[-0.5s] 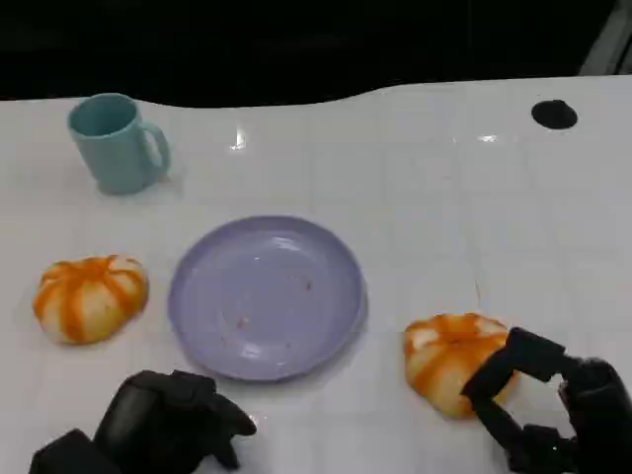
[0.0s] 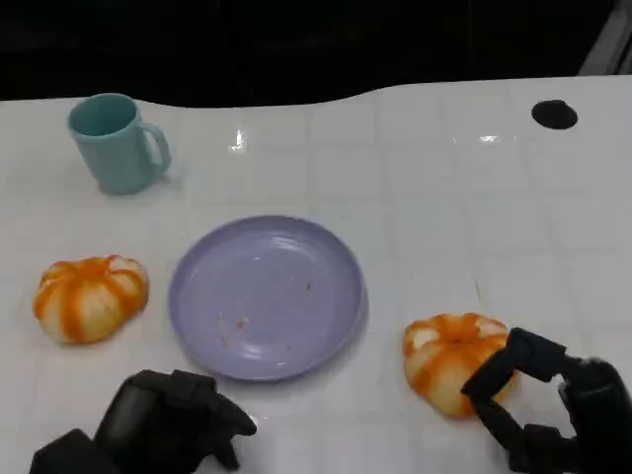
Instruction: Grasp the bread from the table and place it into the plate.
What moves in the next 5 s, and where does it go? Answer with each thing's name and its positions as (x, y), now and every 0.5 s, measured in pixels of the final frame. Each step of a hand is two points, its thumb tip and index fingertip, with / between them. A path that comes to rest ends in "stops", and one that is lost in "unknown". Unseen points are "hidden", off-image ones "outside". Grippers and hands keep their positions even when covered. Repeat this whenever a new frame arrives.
orange-striped bread bun: (460, 364) (460, 364) (460, 364) (460, 364) (458, 364) (455, 362) (451, 354) (418, 327) (350, 277) (316, 275) (276, 299)
right robot hand: (474, 400)/(464, 391) (480, 412)/(451, 364) (485, 424)/(438, 336) (485, 429)/(426, 321) (476, 423)/(418, 324) (465, 414)/(410, 329) (449, 396)/(420, 340) (415, 375)/(393, 313) (351, 327)/(328, 268) (320, 320)/(288, 259) (304, 328)/(263, 250)

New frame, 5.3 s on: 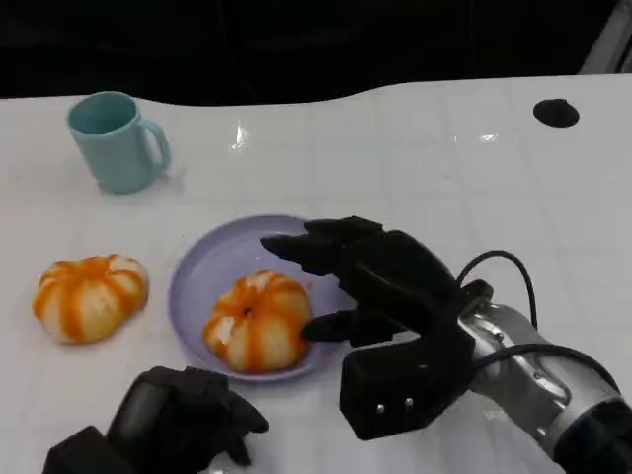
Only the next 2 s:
right robot hand: (304, 332)/(263, 242) (329, 327)/(298, 243) (404, 334)/(383, 322) (462, 389)/(448, 386) (476, 409)/(467, 405)

